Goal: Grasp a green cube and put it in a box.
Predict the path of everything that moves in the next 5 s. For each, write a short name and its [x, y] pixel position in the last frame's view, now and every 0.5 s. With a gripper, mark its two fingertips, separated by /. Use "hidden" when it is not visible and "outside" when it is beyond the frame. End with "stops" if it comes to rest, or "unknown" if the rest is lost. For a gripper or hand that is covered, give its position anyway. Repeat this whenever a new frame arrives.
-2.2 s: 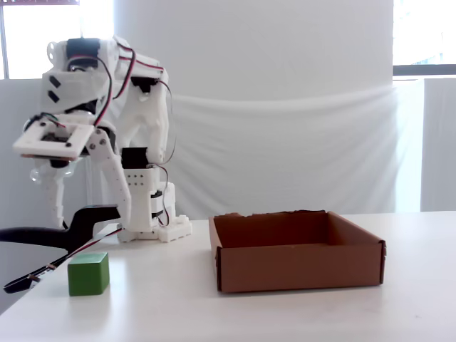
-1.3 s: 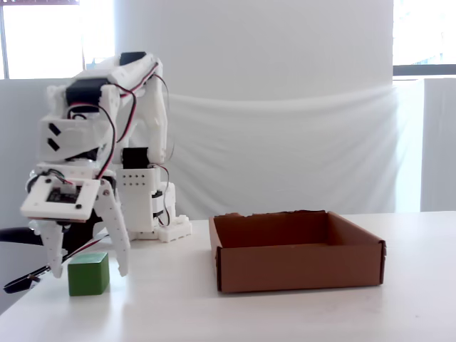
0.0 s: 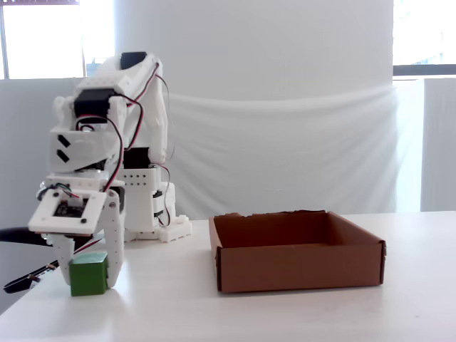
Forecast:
green cube: [89, 274] [114, 252] [170, 214] [223, 199] [251, 224] [249, 244] stops
white robot gripper: [71, 285]/[110, 287] [95, 261]/[135, 262] [151, 224]/[190, 223] [207, 209]/[243, 207] [236, 234]/[269, 229] [236, 255]/[269, 250] [212, 217]/[251, 211] [174, 192]/[216, 184] [128, 217]/[163, 213] [114, 243]/[143, 242] [116, 248]/[144, 247]

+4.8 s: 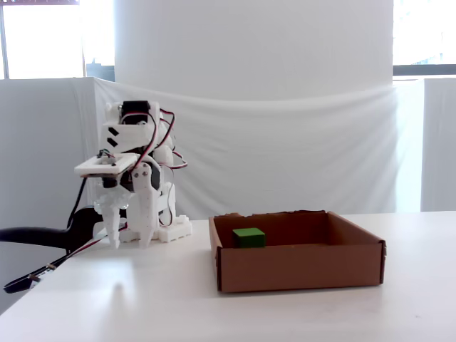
white robot gripper: [116, 249]/[144, 248] [116, 247]/[145, 247] [117, 247]/[148, 246] [118, 247]/[152, 245] stops

